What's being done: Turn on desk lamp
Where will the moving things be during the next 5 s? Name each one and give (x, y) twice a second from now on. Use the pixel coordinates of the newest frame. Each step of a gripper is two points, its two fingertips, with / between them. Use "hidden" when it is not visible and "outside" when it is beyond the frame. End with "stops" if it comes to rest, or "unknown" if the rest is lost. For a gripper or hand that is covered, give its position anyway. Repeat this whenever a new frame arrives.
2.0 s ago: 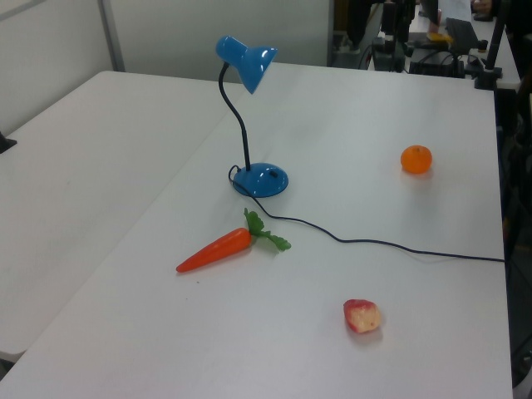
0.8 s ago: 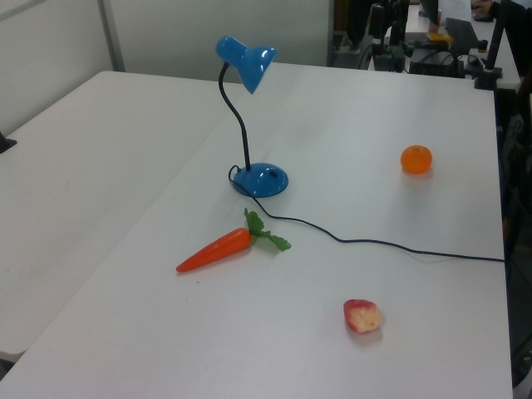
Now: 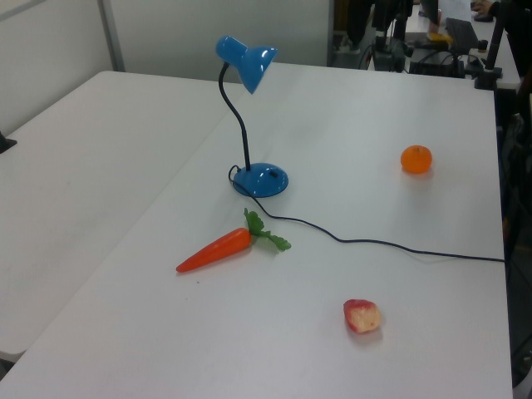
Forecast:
gripper: (398, 39)/(381, 47) (408, 27)/(389, 35) (399, 36)/(392, 39) (380, 37)/(379, 38) (340, 70)/(339, 70) (317, 106)/(316, 107) (294, 144)/(293, 144) (278, 162)/(277, 163) (272, 168)/(271, 169) (269, 168)/(268, 169) (267, 165)/(266, 166)

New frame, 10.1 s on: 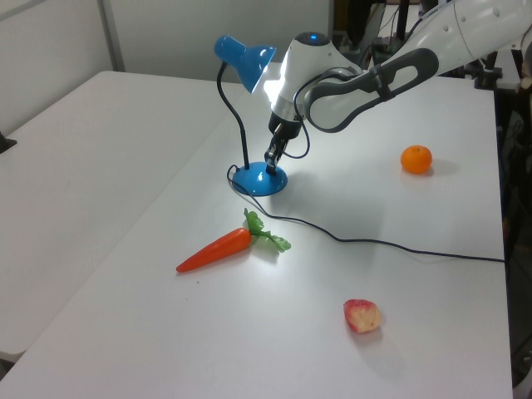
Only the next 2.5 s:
gripper: (270, 171)/(270, 171) (271, 168)/(271, 168) (284, 149)/(284, 150) (309, 130)/(304, 135) (361, 94)/(345, 105) (390, 76)/(372, 86)

